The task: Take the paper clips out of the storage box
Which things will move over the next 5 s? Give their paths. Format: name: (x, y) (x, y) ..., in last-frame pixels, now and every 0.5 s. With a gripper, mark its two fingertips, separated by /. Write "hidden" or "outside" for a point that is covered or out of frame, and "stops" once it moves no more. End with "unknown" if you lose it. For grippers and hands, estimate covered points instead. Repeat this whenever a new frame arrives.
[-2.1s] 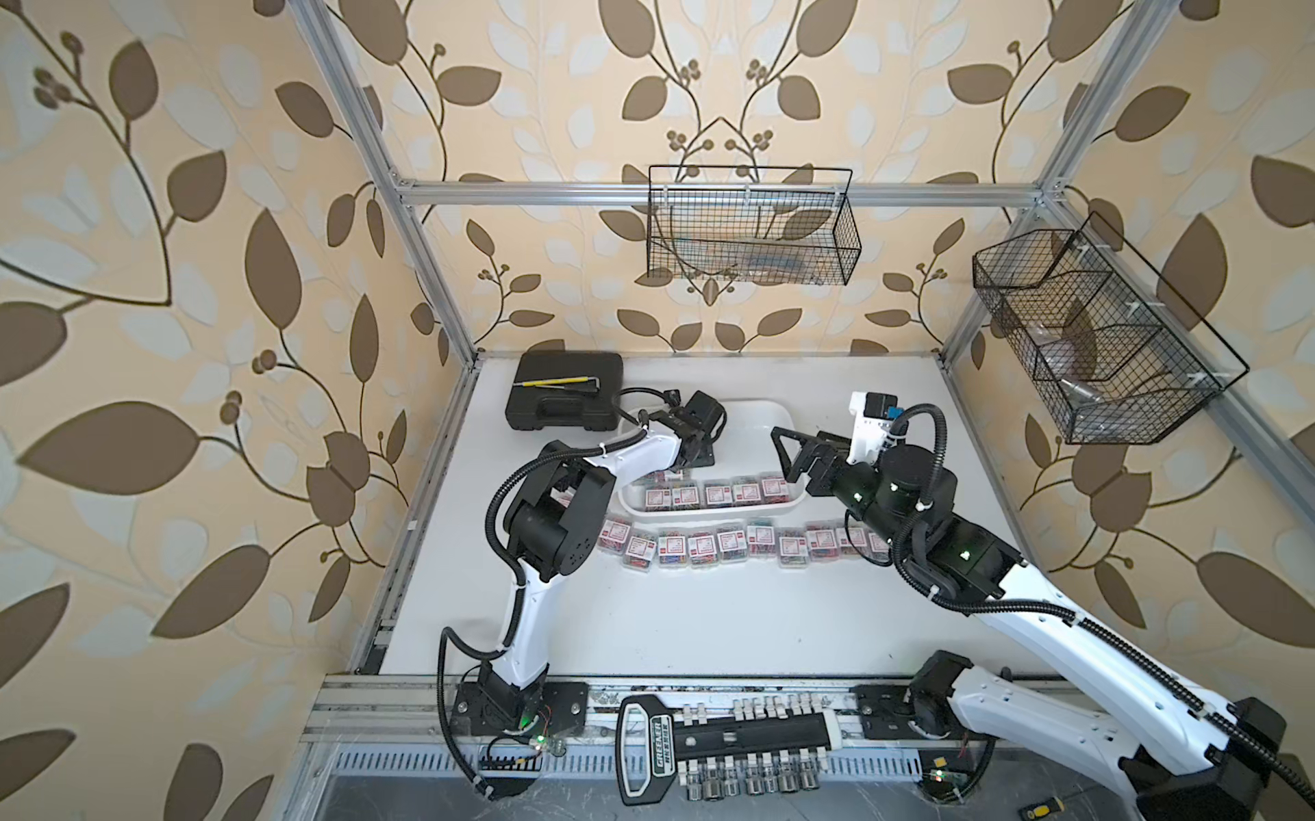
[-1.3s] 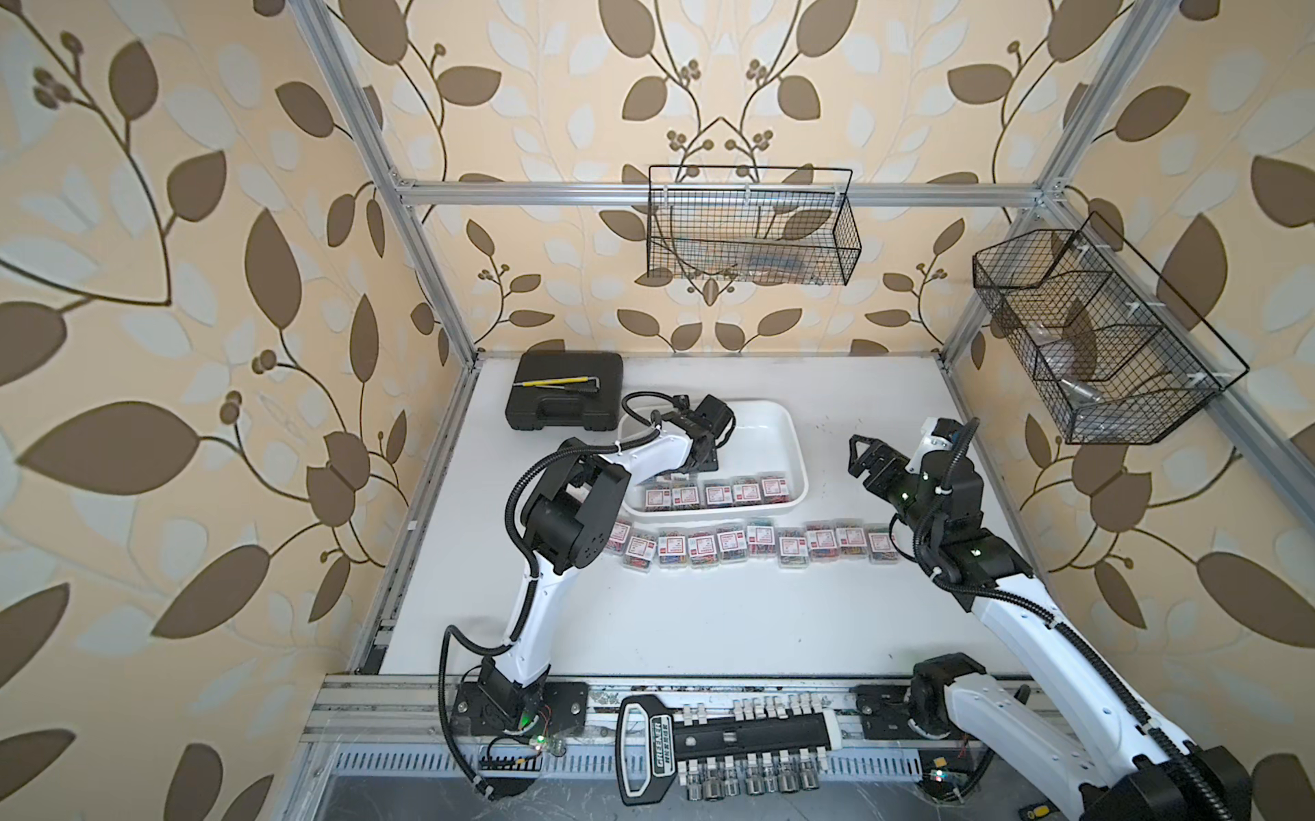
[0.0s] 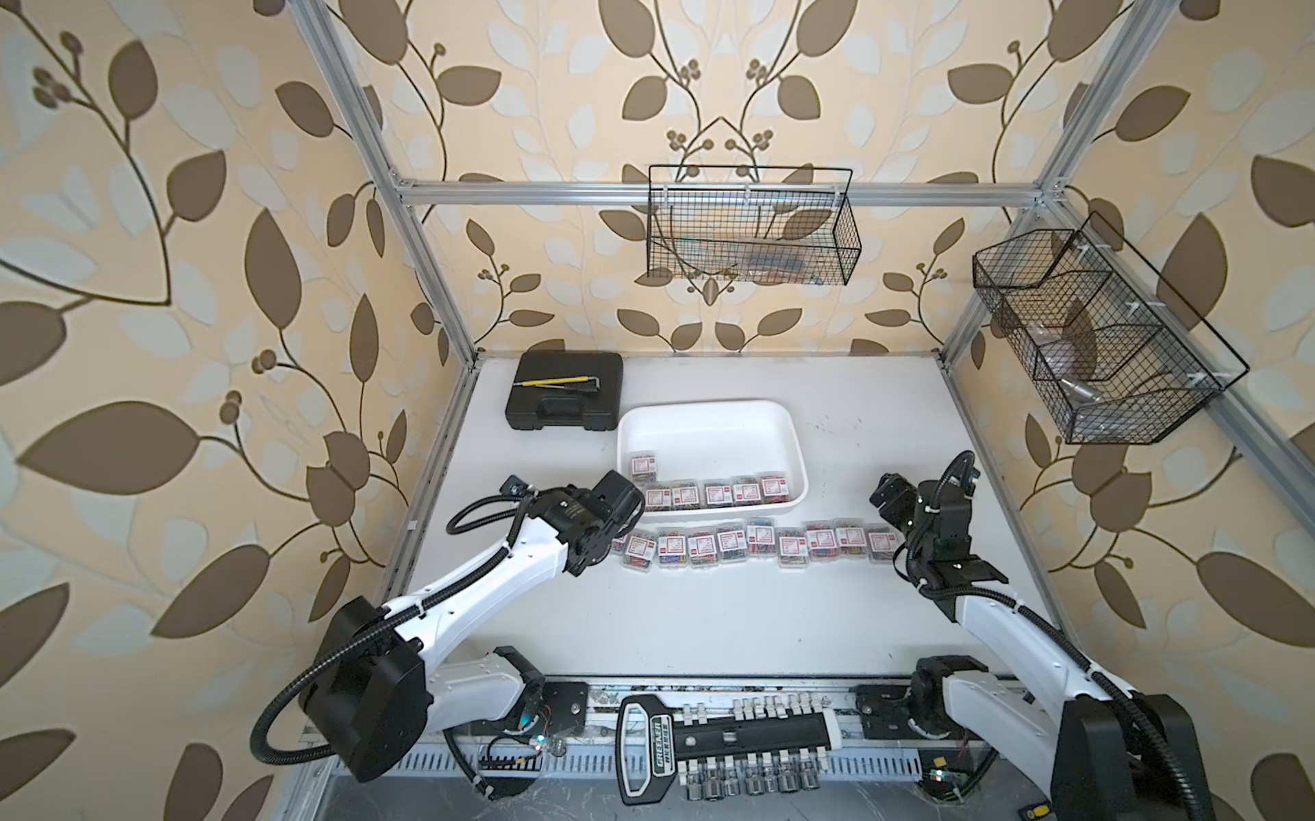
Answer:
robot's left gripper: (541, 535)/(567, 502) (534, 577)/(551, 540) (552, 578)/(567, 541) (546, 583)/(565, 530) (530, 520)/(570, 479) (612, 453)/(655, 445) (632, 454)/(663, 454) (626, 465)/(657, 464) (627, 462)/(664, 459) (634, 459)/(669, 454) (642, 456)/(665, 453)
robot's right gripper: (885, 477)/(922, 505) (873, 473)/(914, 499) (773, 425)/(819, 434) (754, 416)/(801, 424) (765, 418)/(813, 426) (869, 439)/(914, 461) (909, 481)/(944, 512) (837, 458)/(879, 478) (754, 398)/(800, 409) (727, 380)/(774, 389) (732, 382)/(780, 390)

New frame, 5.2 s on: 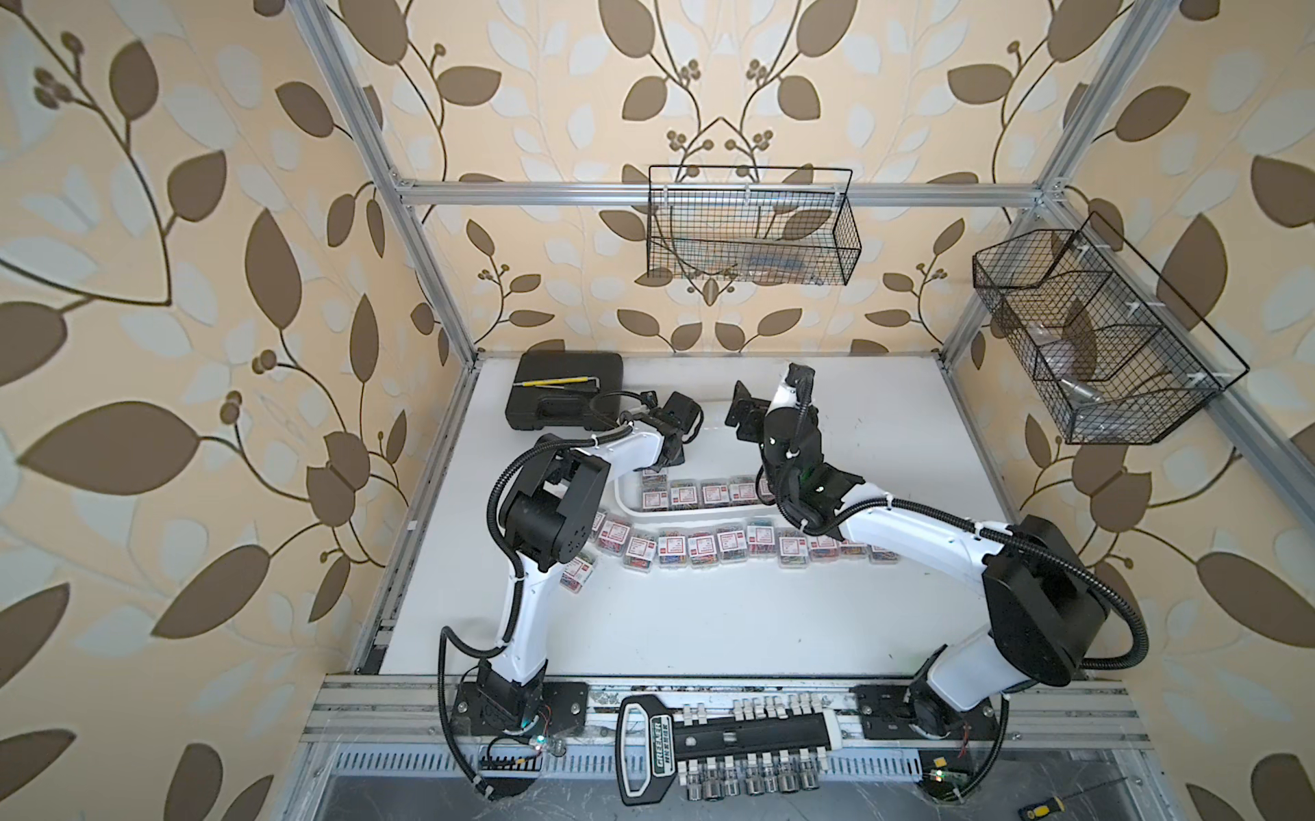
small clear paper clip box: (651, 470) (635, 474) hidden hidden (604, 589) stops
robot's left gripper: (642, 456)/(665, 453) (621, 455)/(646, 452) (604, 472)/(633, 468) (595, 530)/(624, 527) (593, 561)/(622, 558) (594, 568)/(622, 564) (588, 564)/(620, 560) (588, 538)/(629, 528) (615, 462)/(659, 454) (643, 487)/(678, 484) (649, 494)/(684, 492)
robot's right gripper: (738, 384)/(786, 393) (730, 372)/(779, 382) (712, 361)/(760, 368) (713, 353)/(763, 360) (706, 345)/(756, 351) (720, 355)/(770, 361) (756, 378)/(805, 388) (761, 422)/(800, 428) (748, 467)/(785, 470) (774, 446)/(813, 451) (784, 456)/(824, 462)

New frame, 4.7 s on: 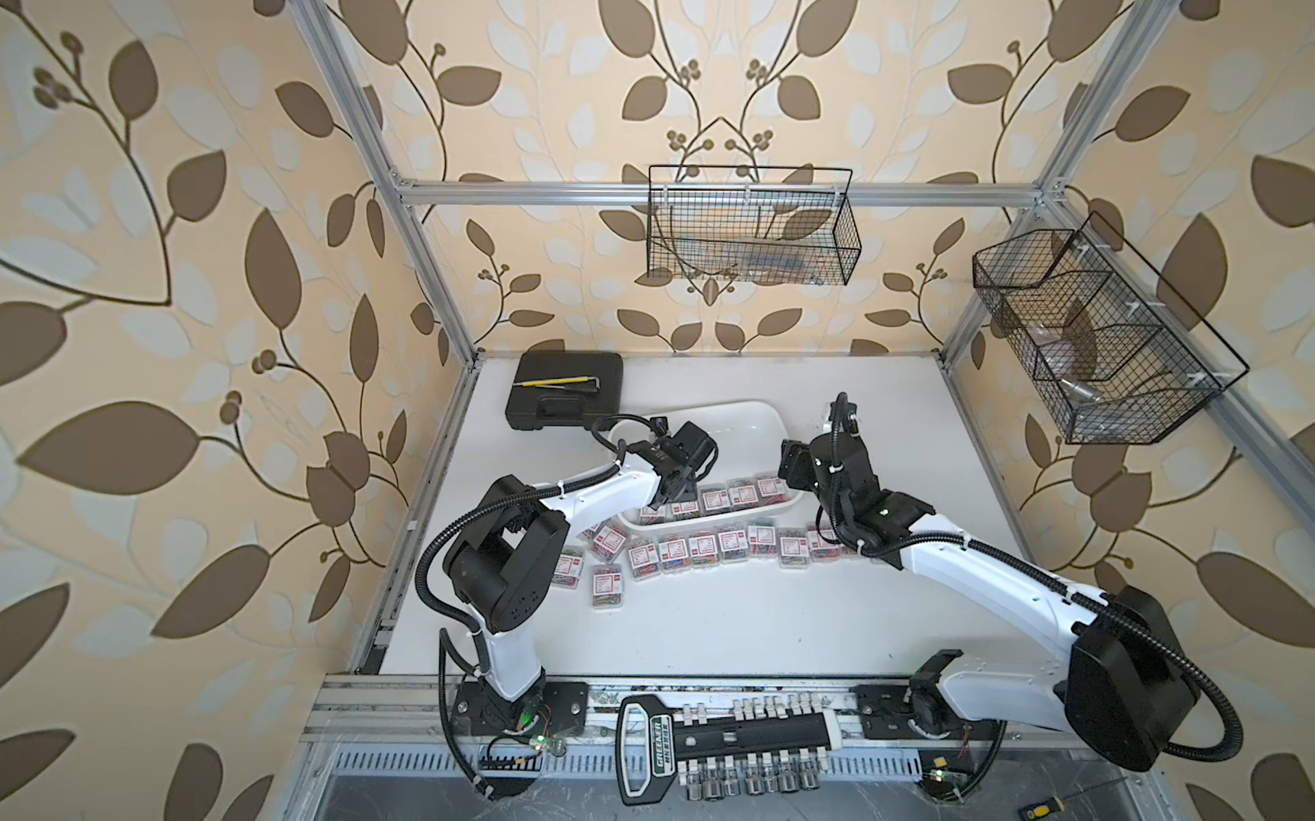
robot's left gripper: (645, 487)/(681, 484) (653, 490)/(688, 487) (658, 488)/(685, 487) (664, 472)/(681, 471) (653, 456)/(677, 453) (643, 447)/(676, 442) (627, 425)/(669, 411) (616, 467)/(648, 456) (616, 482)/(648, 470) stops
robot's right gripper: (784, 443)/(823, 450) (782, 459)/(823, 465) (779, 464)/(819, 469) (785, 468)/(826, 473) (754, 468)/(795, 470) (725, 463)/(773, 463) (732, 460)/(778, 459) (756, 486)/(785, 485) stops

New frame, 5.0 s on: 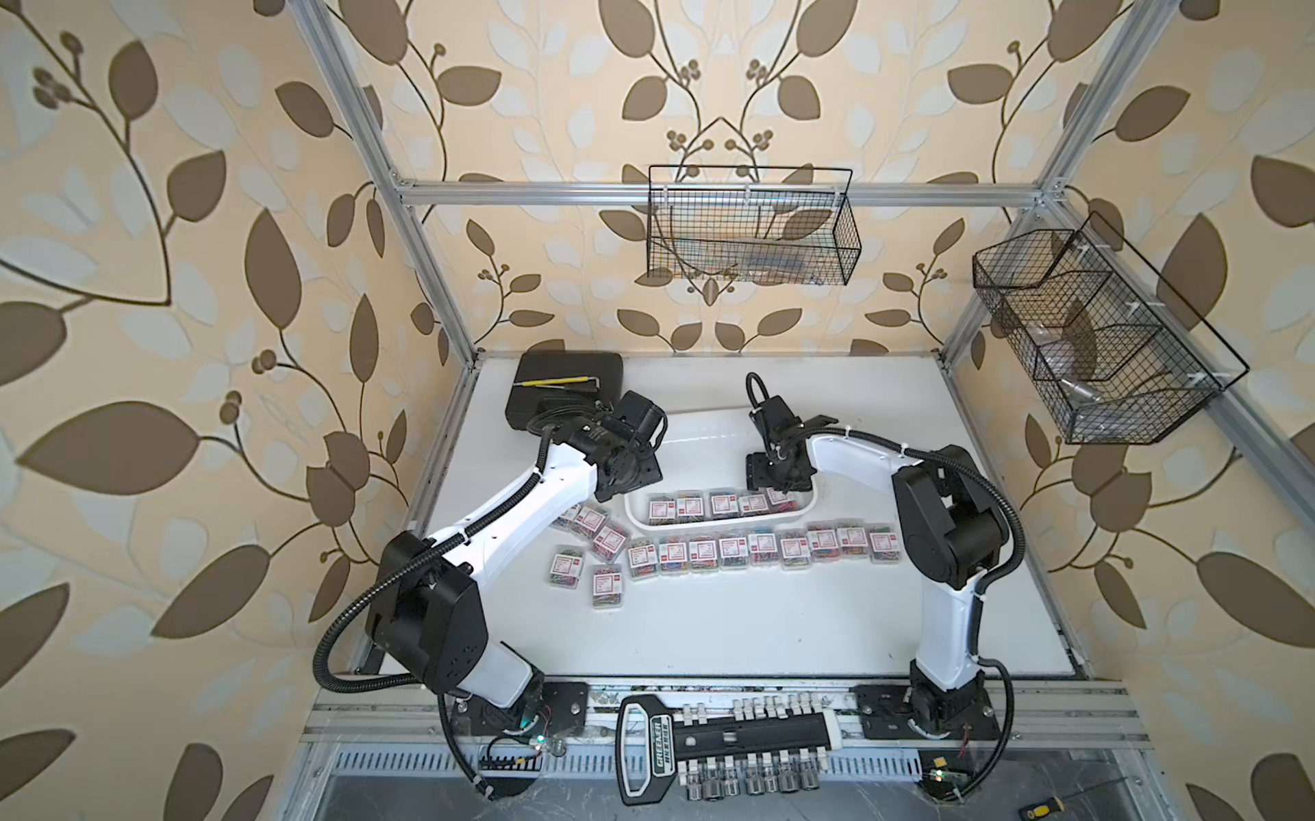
small clear paper clip box: (781, 497) (781, 497) (779, 495) (779, 495) (779, 495) (779, 495) (781, 496) (782, 497) (778, 487) (773, 472) (744, 585)
robot's left gripper: (615, 482)/(648, 470) (620, 478)/(654, 468) (625, 475)/(658, 466) (626, 471)/(659, 463) (627, 472)/(660, 465) (624, 471)/(657, 464) (623, 474)/(656, 467) (623, 474)/(656, 467) (623, 468)/(657, 461) (591, 437)/(628, 426) (573, 453)/(618, 430)
robot's right gripper: (752, 483)/(788, 484) (767, 465)/(806, 467) (773, 498)/(811, 498) (782, 488)/(824, 487) (762, 478)/(789, 476) (762, 490)/(795, 490) (766, 488)/(792, 488) (764, 496)/(796, 495) (769, 484)/(794, 485) (736, 464)/(765, 468) (716, 542)/(747, 544)

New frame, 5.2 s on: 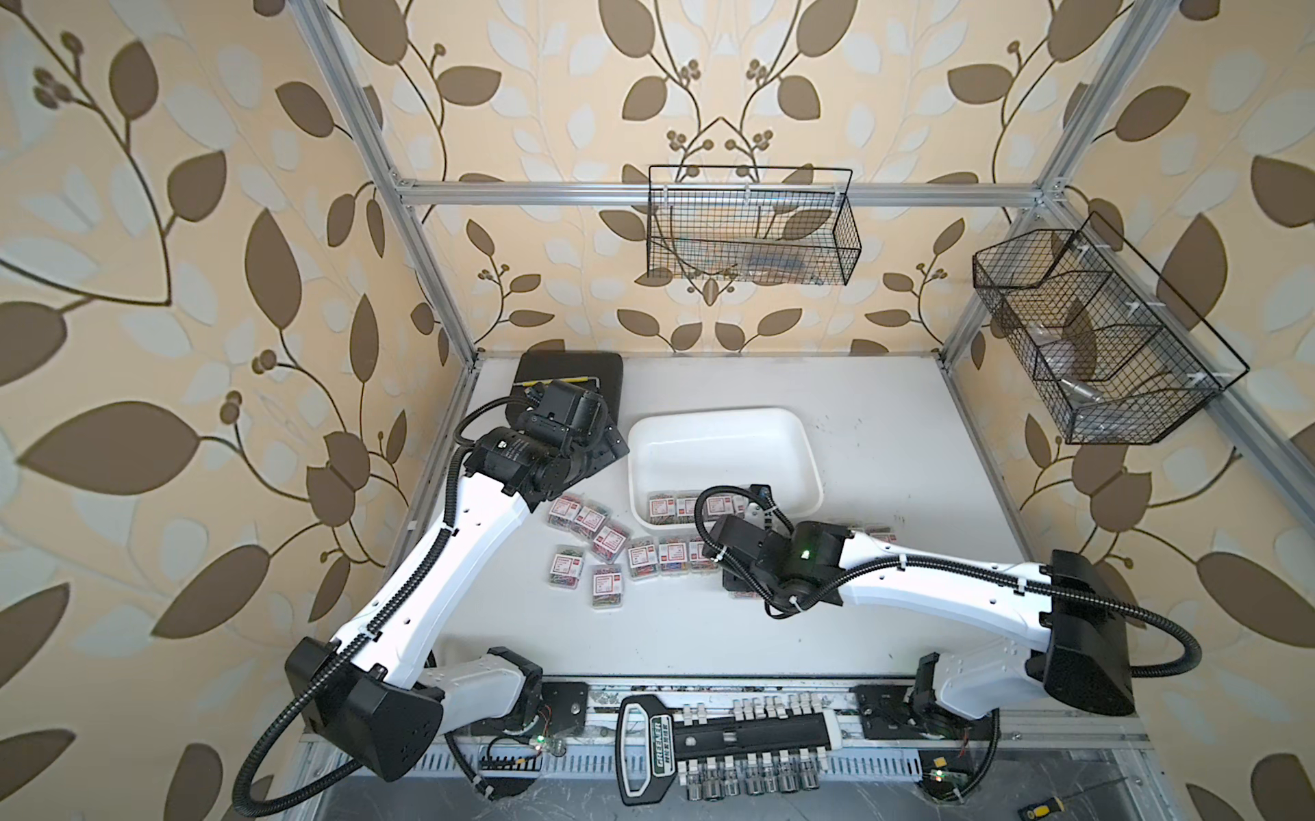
small clear paper clip box: (744, 585) (705, 594) (668, 599) (646, 601) stops
robot's left gripper: (567, 469)/(615, 439) (571, 462)/(619, 439) (550, 466)/(599, 445) (550, 481)/(598, 460) (570, 493)/(613, 475) (596, 498)/(632, 481) (603, 505)/(635, 485) (607, 512)/(639, 491) (624, 488)/(655, 470) stops
robot's right gripper: (727, 562)/(758, 563) (695, 576)/(724, 578) (638, 585)/(667, 584) (628, 586)/(664, 583) (658, 545)/(695, 550) (776, 474)/(809, 489) (756, 479)/(790, 485) (749, 483)/(781, 486) (734, 480)/(766, 483) (732, 488)/(760, 489) (735, 492)/(765, 493)

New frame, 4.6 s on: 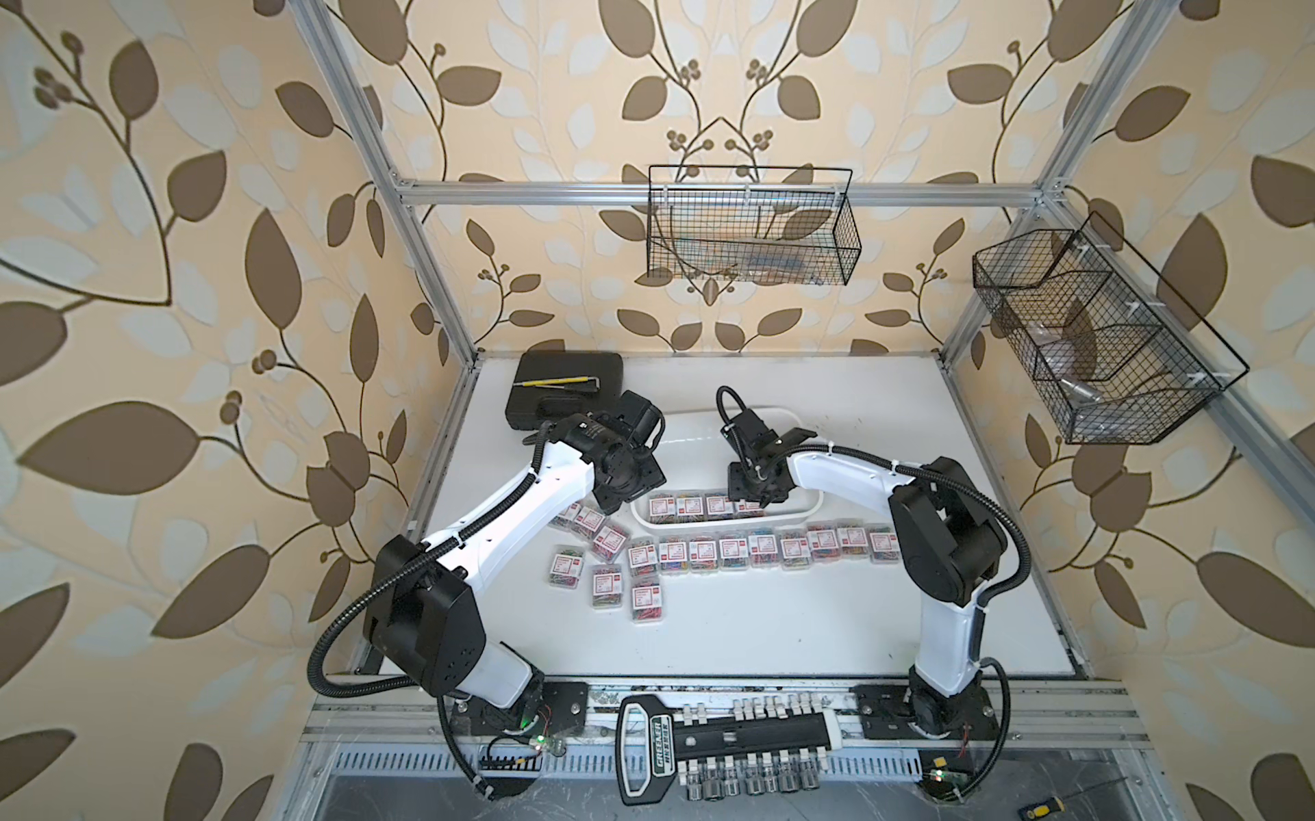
small clear paper clip box: (748, 501) (748, 501) (754, 484) hidden (847, 573) (791, 596) (732, 596) (699, 608) (690, 609) stops
robot's left gripper: (623, 498)/(654, 480) (621, 495)/(652, 477) (622, 491)/(653, 473) (628, 479)/(658, 461) (632, 479)/(662, 462) (633, 468)/(662, 450) (621, 466)/(650, 445) (615, 466)/(644, 444) (615, 467)/(644, 446) (615, 476)/(643, 455) (618, 477)/(647, 459)
robot's right gripper: (734, 491)/(761, 492) (735, 494)/(765, 495) (741, 466)/(766, 470) (801, 462)/(830, 467) (833, 542)/(864, 546) (765, 573)/(794, 571) (704, 571)/(731, 569) (673, 590)/(702, 586) (664, 586)/(702, 581) (673, 606)/(709, 597) (678, 620)/(711, 614)

